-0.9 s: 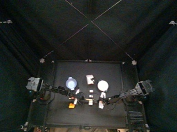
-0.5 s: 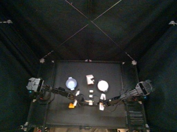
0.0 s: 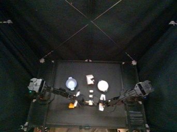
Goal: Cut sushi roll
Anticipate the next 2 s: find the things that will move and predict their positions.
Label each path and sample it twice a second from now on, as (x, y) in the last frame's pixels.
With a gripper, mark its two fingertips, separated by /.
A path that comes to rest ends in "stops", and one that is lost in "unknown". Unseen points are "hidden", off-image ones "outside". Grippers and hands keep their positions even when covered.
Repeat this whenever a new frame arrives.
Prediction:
robot's right gripper: (96, 104)/(96, 102) (96, 104)/(96, 102) (96, 105)/(96, 103) (96, 106)/(96, 104) (96, 108)/(96, 106)

